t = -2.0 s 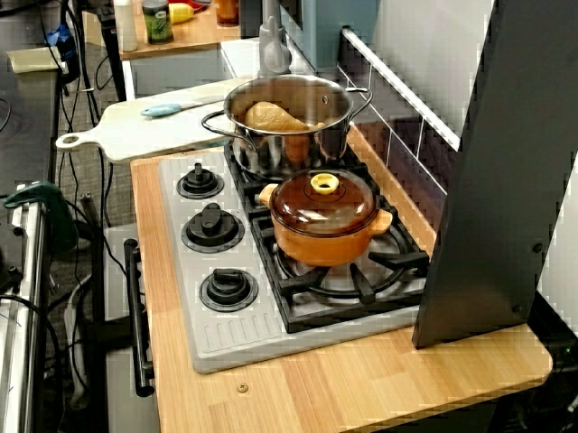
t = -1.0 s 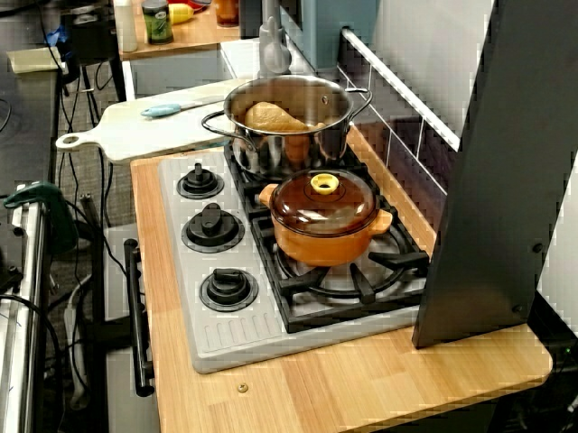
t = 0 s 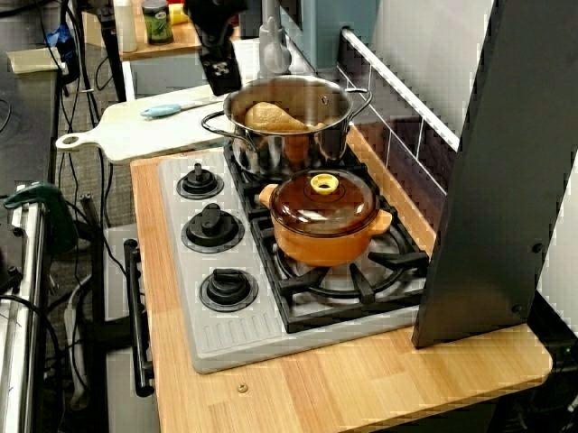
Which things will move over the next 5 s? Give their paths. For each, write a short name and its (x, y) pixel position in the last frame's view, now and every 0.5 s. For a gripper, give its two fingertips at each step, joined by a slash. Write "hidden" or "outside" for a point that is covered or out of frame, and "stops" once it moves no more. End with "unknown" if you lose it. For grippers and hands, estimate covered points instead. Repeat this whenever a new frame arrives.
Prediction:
black robot gripper: (228, 93)/(222, 78) (252, 93)/(247, 78) (275, 104)/(271, 88) (296, 109)/(291, 93) (299, 120)/(294, 103) (298, 133)/(293, 115) (296, 136)/(291, 117) (294, 136)/(289, 118) (294, 139)/(289, 121) (295, 143)/(290, 126) (298, 144)/(293, 128)

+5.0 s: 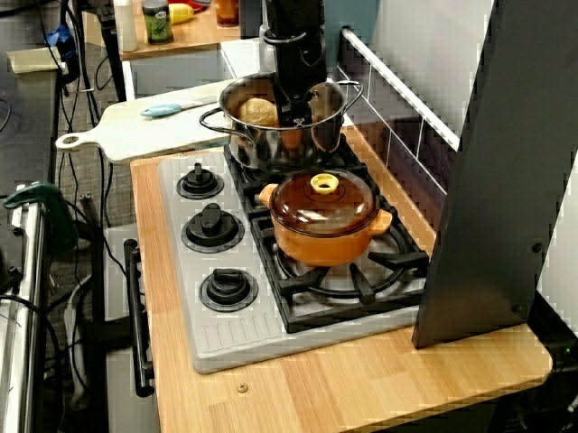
steel pot with two handles: (283, 120) (281, 118) (279, 115) (280, 115) (278, 114) (275, 114) stops
toy chicken drumstick: (270, 115) (266, 113) (264, 112) (268, 109) (266, 108) (263, 108) stops
black robot gripper: (298, 144)/(293, 128) (298, 142)/(293, 126) (298, 141)/(293, 124) (294, 141)/(288, 124) (290, 136)/(286, 119) (287, 131)/(283, 114) (284, 126)/(280, 109) (292, 113)/(289, 95) (295, 116)/(292, 99) (282, 119)/(280, 101) (275, 114)/(274, 97)

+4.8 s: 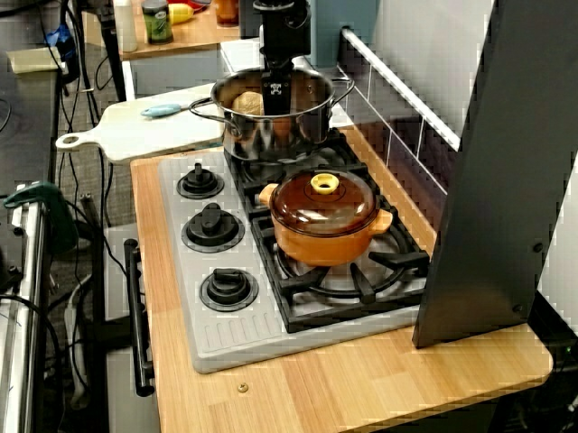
toy chicken drumstick: (261, 107) (259, 108) (258, 108) (259, 108) (259, 109) (259, 109) (256, 109) (252, 112) stops
black robot gripper: (276, 115)/(275, 97) (274, 114)/(272, 97) (277, 121)/(275, 104) (280, 136)/(277, 118) (281, 142)/(278, 124) (282, 142)/(279, 125) (283, 144)/(280, 127) (282, 145)/(279, 129) (282, 148)/(279, 133) (280, 139)/(276, 124) (277, 131)/(274, 115)

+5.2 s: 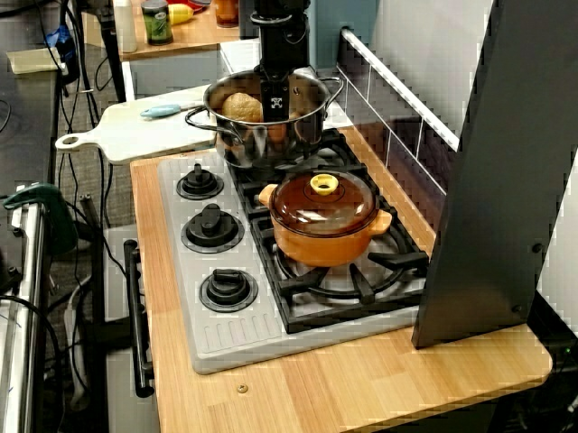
steel pot with two handles: (267, 117) (267, 117) (267, 117) (267, 117) (267, 117) (266, 118) (258, 120) (246, 121) (234, 121) (222, 122) (206, 121)
toy chicken drumstick: (251, 109) (250, 109) (250, 109) (249, 109) (249, 109) (247, 110) (237, 114) hidden hidden hidden hidden
black robot gripper: (276, 127)/(273, 111) (277, 127)/(273, 111) (277, 127)/(273, 112) (278, 128)/(274, 112) (279, 131)/(275, 115) (278, 132)/(274, 118) (273, 133)/(267, 119) (256, 131)/(249, 119) (239, 130)/(231, 120) (225, 128)/(216, 119) (219, 124)/(210, 115)

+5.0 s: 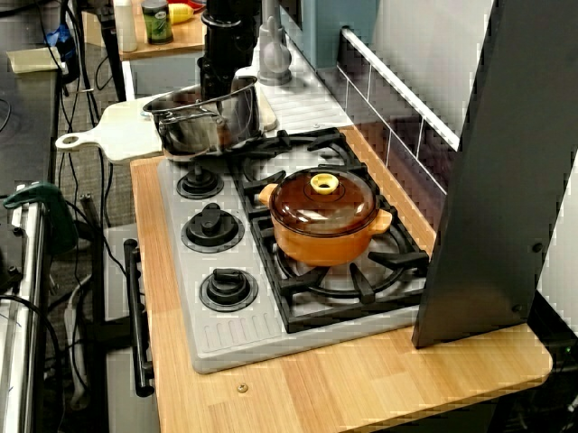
steel pot with two handles: (206, 121) (204, 119) (197, 119) (201, 115) (205, 111) (210, 107) stops
black robot gripper: (219, 124)/(210, 115) (224, 117)/(213, 109) (224, 108)/(212, 102) (222, 106)/(211, 100) (220, 103)/(209, 98) (218, 101)/(207, 96) (219, 96)/(204, 90) (215, 94)/(201, 85) (202, 95)/(210, 88) (196, 100)/(207, 94) (190, 105)/(204, 97)

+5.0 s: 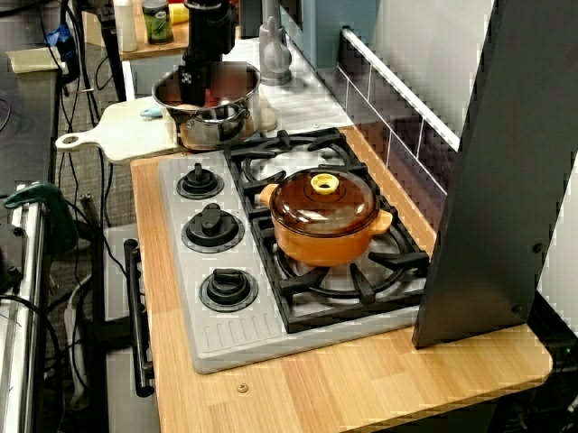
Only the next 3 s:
black robot gripper: (190, 105)/(204, 97) (184, 108)/(204, 95) (188, 108)/(207, 93) (194, 108)/(214, 93) (197, 109)/(217, 93) (196, 112)/(216, 97) (194, 114)/(215, 100)

